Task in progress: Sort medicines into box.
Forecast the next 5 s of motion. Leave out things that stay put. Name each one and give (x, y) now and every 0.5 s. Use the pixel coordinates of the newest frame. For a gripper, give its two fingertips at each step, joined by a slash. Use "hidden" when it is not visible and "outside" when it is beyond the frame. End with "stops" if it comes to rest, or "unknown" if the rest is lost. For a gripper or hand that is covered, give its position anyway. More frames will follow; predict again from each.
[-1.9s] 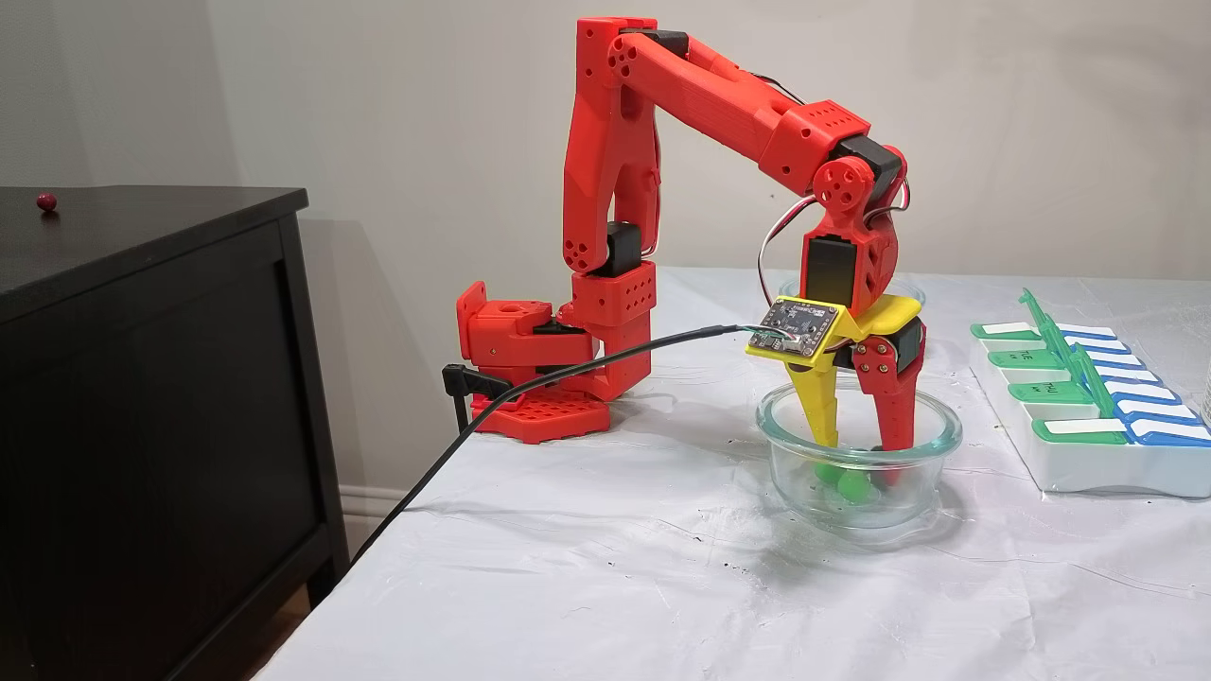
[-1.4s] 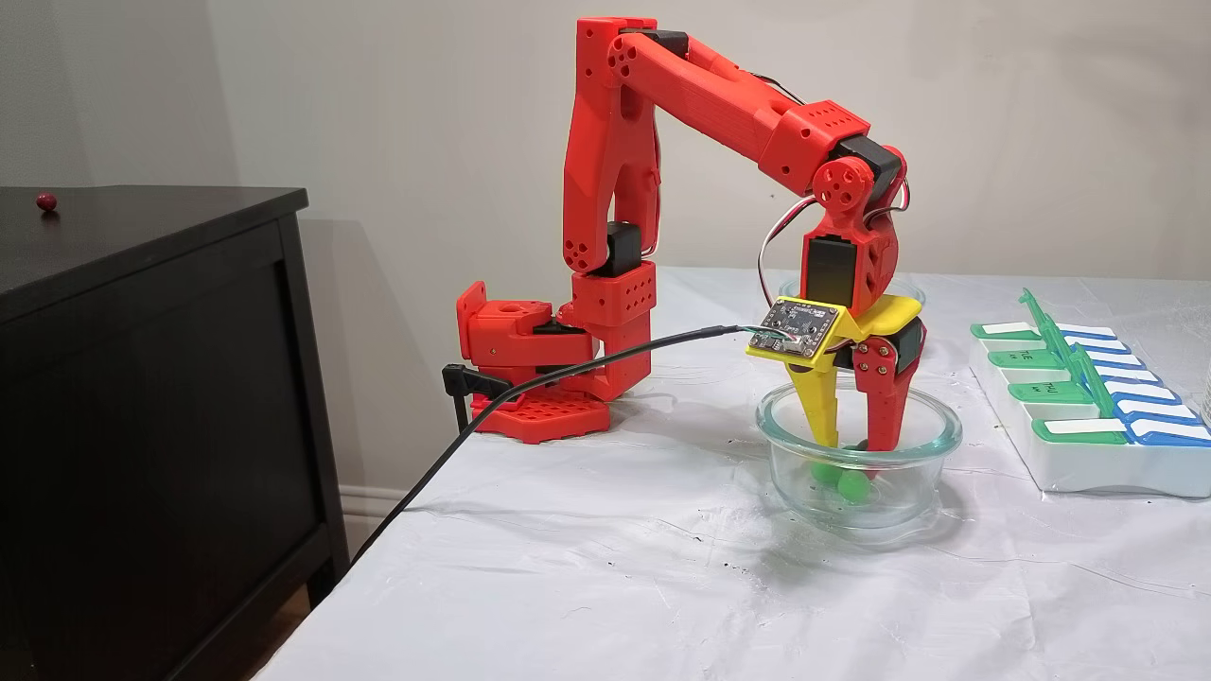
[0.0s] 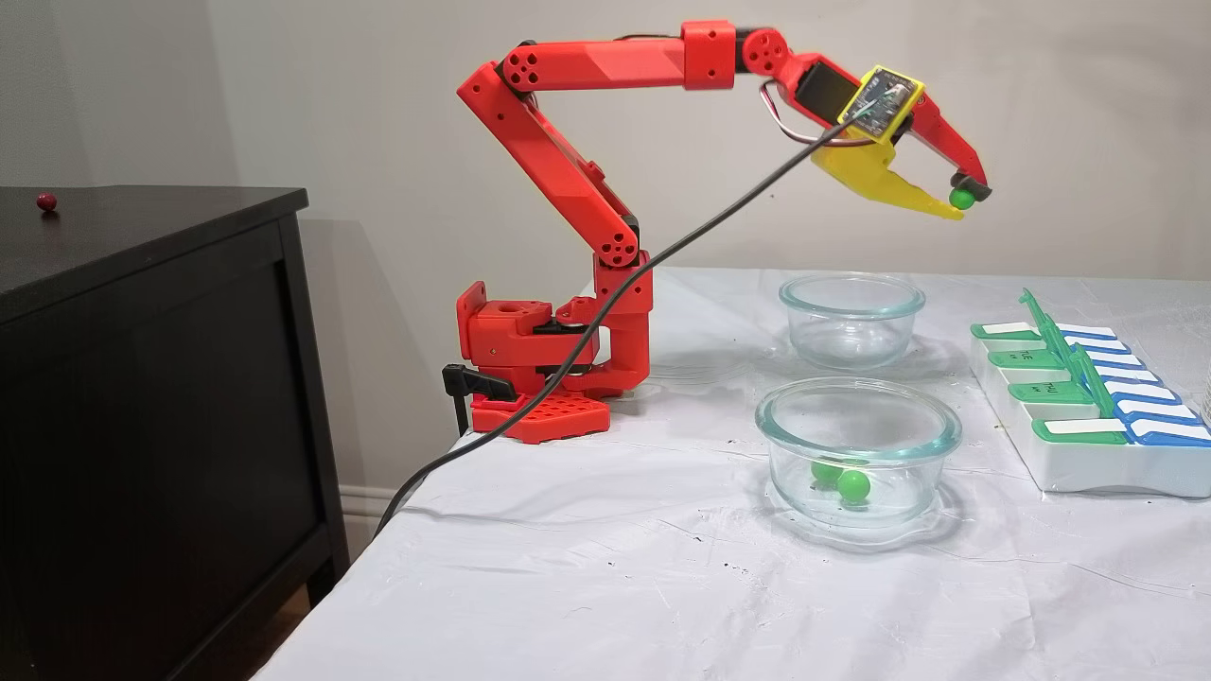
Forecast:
green ball: (961, 197) (985, 251) (984, 297) (988, 316) (997, 313) hidden hidden hidden hidden hidden hidden
red and yellow gripper: (961, 218)/(984, 197) (986, 270)/(1007, 249) (985, 316)/(1007, 297) (988, 334)/(1010, 316) (999, 331)/(1020, 312) (976, 327)/(995, 312) (931, 324)/(948, 315) (887, 320)/(901, 317) (844, 364)/(875, 362) (815, 407)/(864, 405) (804, 431)/(865, 430)

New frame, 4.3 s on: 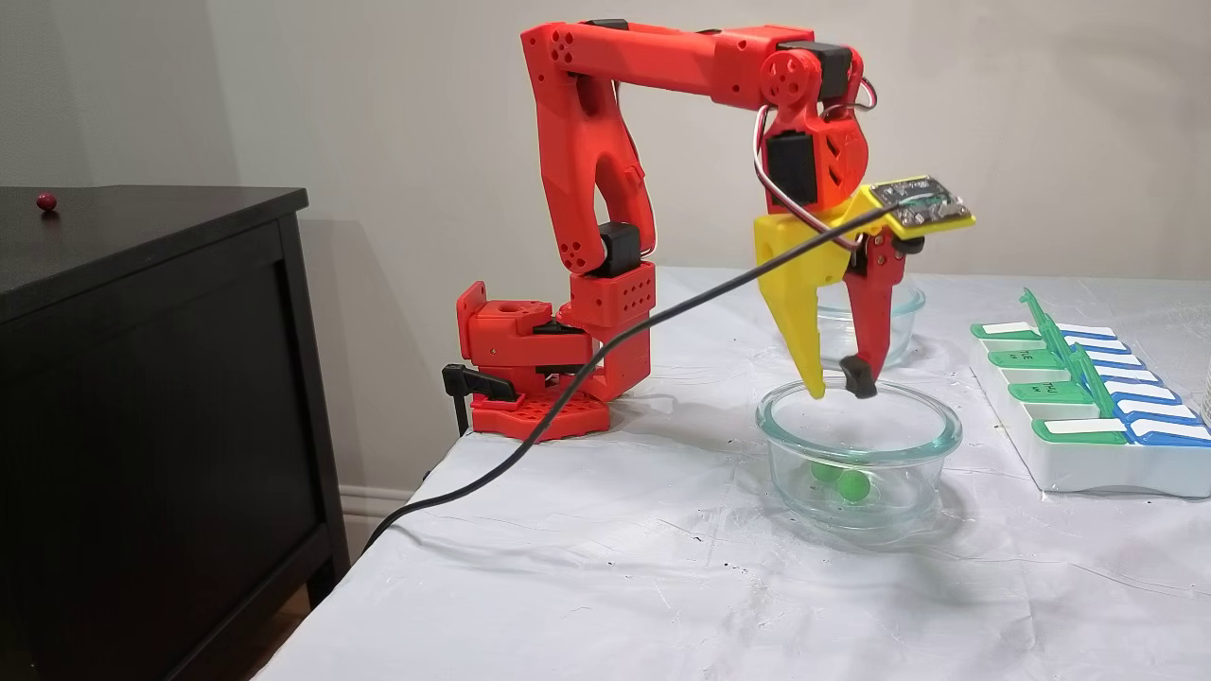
green ball: (827, 471) (827, 471) (827, 471) (827, 471) (824, 471) (817, 453) (920, 336) (985, 305) (1012, 340) (1010, 363) (1010, 363)
red and yellow gripper: (819, 397)/(863, 395) (808, 421)/(865, 420) (797, 445)/(866, 445) (799, 468)/(856, 460) (802, 482)/(841, 466) (796, 469)/(832, 449) (905, 356)/(940, 340) (978, 325)/(1006, 308) (1005, 361)/(1033, 344) (1005, 384)/(1033, 365) (1005, 384)/(1033, 365)

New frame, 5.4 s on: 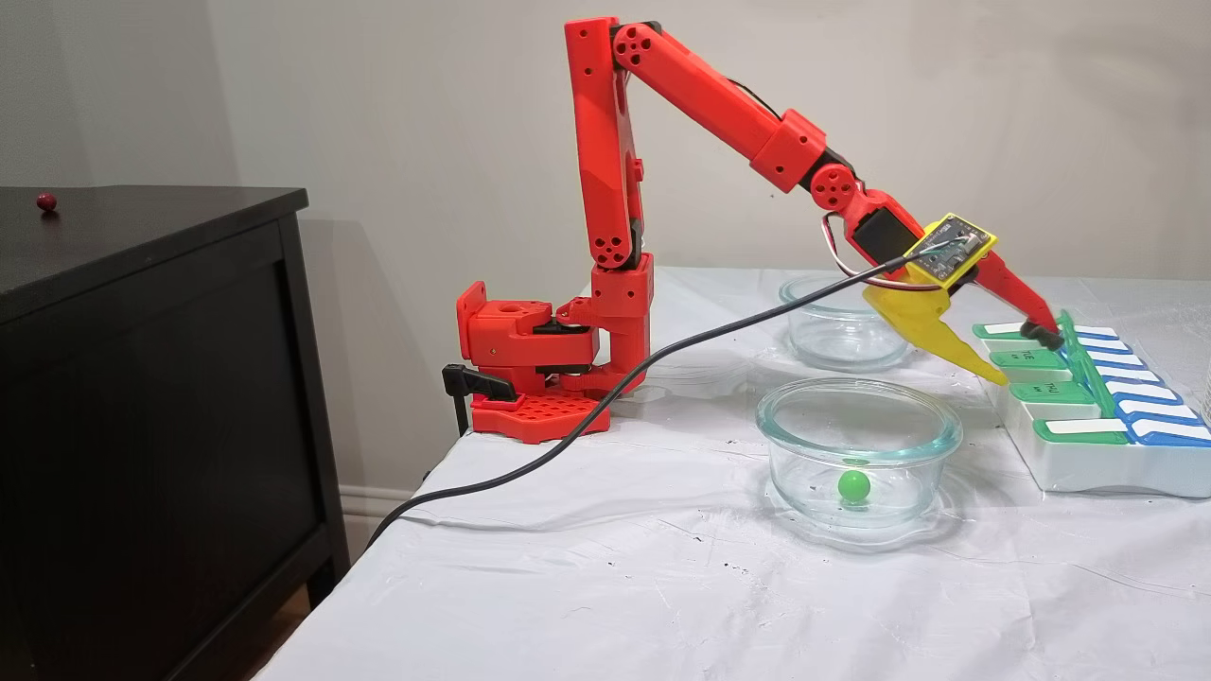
red and yellow gripper: (1005, 384)/(1054, 346) (923, 348)/(939, 342) (827, 367)/(841, 365) (792, 384)/(837, 387) (811, 414)/(869, 420) (821, 453)/(880, 457) (825, 477)/(888, 484) (834, 489)/(898, 494) (845, 495)/(902, 496) (855, 498)/(901, 496) (843, 485)/(884, 481)

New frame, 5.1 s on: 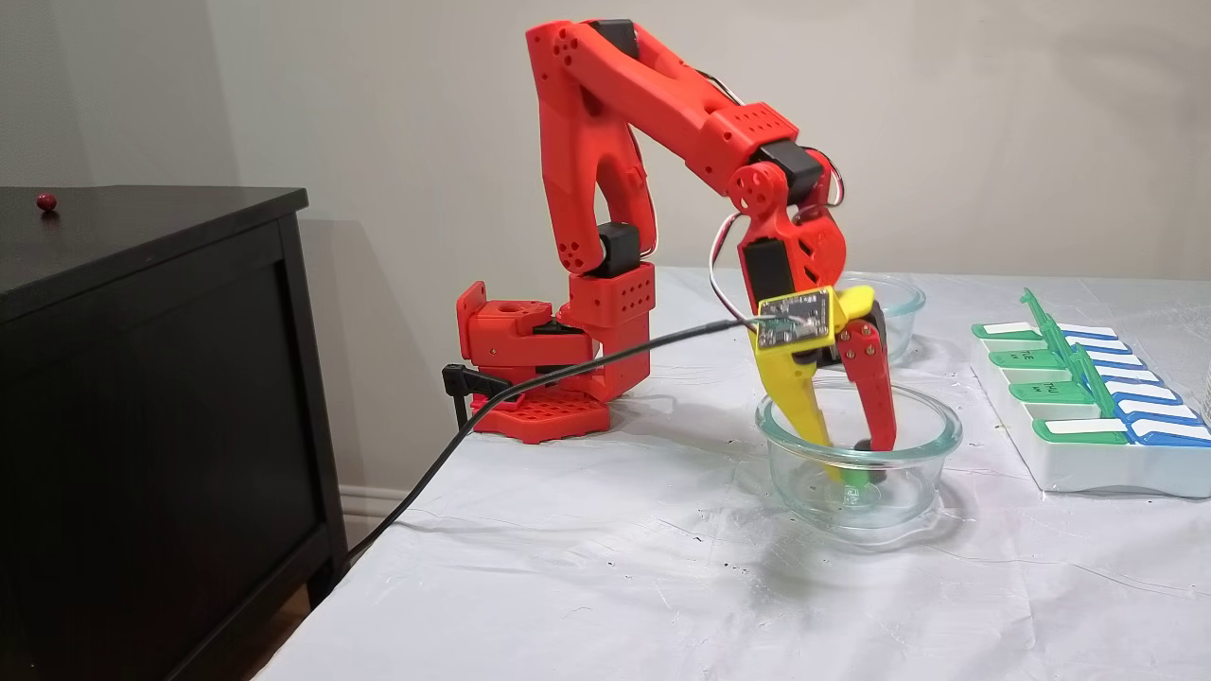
green ball: (857, 471) (921, 333) (1037, 359) (1039, 405) (1044, 407) hidden hidden hidden hidden hidden hidden
green pill box lid: (1035, 314) (1035, 314) (1035, 314) (1035, 314) (1035, 314) (1035, 314) (1035, 314) (1035, 315) (1033, 318) (1022, 330) (1012, 340)
red and yellow gripper: (838, 481)/(878, 477) (904, 348)/(939, 335) (1024, 378)/(1056, 356) (1026, 422)/(1060, 403) (1029, 429)/(1069, 405) (1038, 345)/(1067, 326) (1047, 261)/(1065, 247) (1053, 210)/(1062, 200) (1046, 293)/(1056, 284) (1032, 319)/(1043, 312) (999, 349)/(1012, 344)

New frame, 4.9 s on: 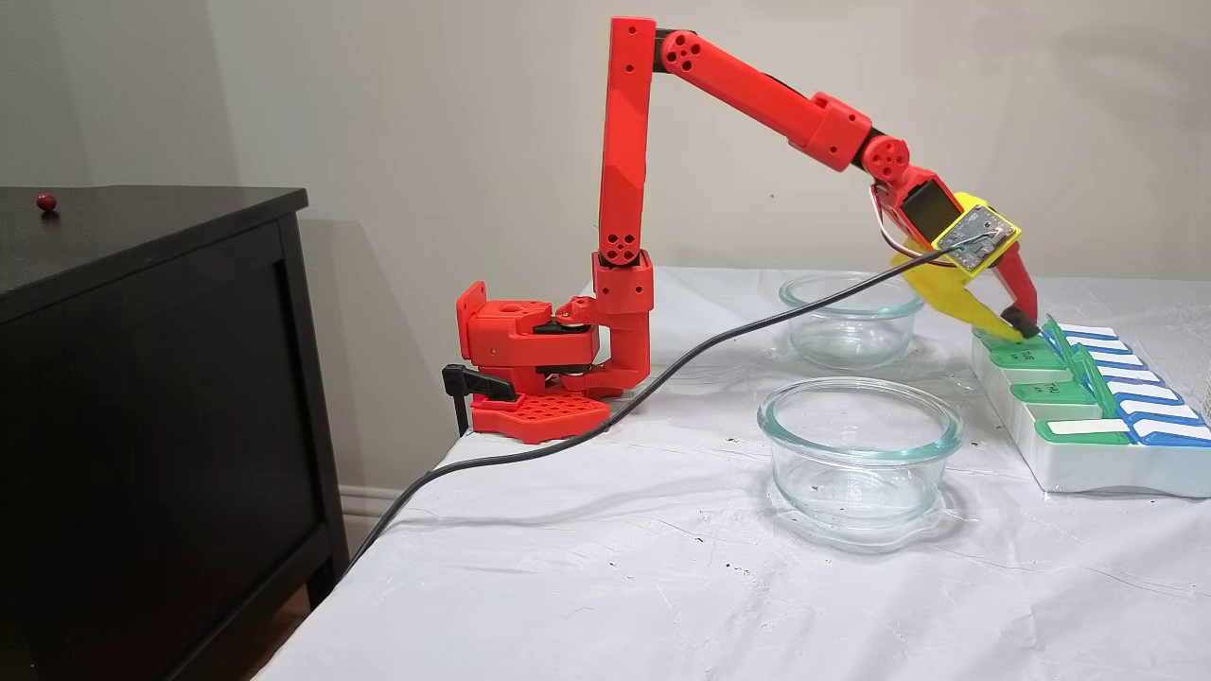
green pill box lid: (1058, 342) (1058, 342) (1058, 342) (1058, 342) (1047, 357) (1040, 365) (1047, 351) (1048, 350) (1045, 355) (1037, 371) (1037, 375)
red and yellow gripper: (1020, 340)/(1033, 335) (916, 384)/(929, 378) (1003, 312)/(1016, 305) (1094, 288)/(1103, 278) (1050, 342)/(1062, 335) (1012, 384)/(1027, 378) (1018, 362)/(1031, 354) (1069, 304)/(1080, 295) (1045, 345)/(1058, 338) (1024, 363)/(1037, 356) (1021, 371)/(1035, 364)

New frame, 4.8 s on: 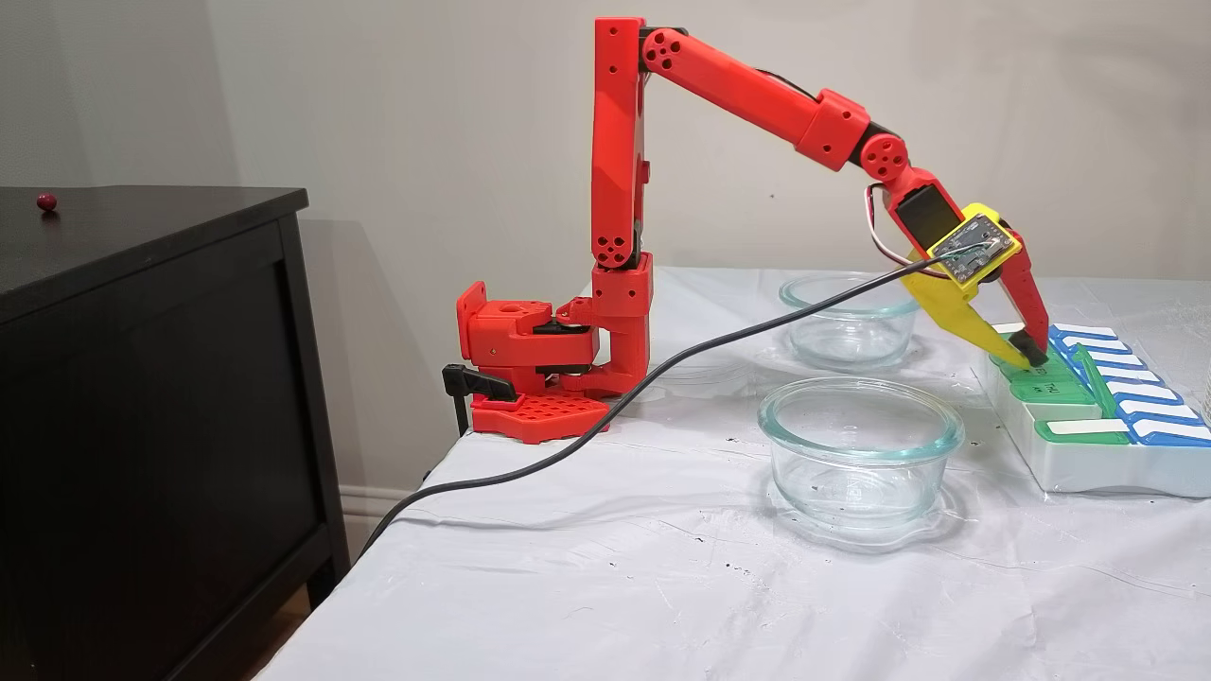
green pill box lid: (1094, 380) (1094, 380) (1094, 380) (1094, 381) (1093, 385) (1091, 385) (1087, 384) (1076, 393) (1070, 403) stops
red and yellow gripper: (1027, 369)/(1041, 361) (1012, 375)/(1027, 369) (1072, 308)/(1084, 300) (1094, 352)/(1106, 342) (1101, 374)/(1114, 365) (1113, 358)/(1127, 348) (1108, 343)/(1121, 334) (1074, 379)/(1087, 370) (1070, 393)/(1085, 385) (1067, 405)/(1082, 397) (1067, 405)/(1080, 395)

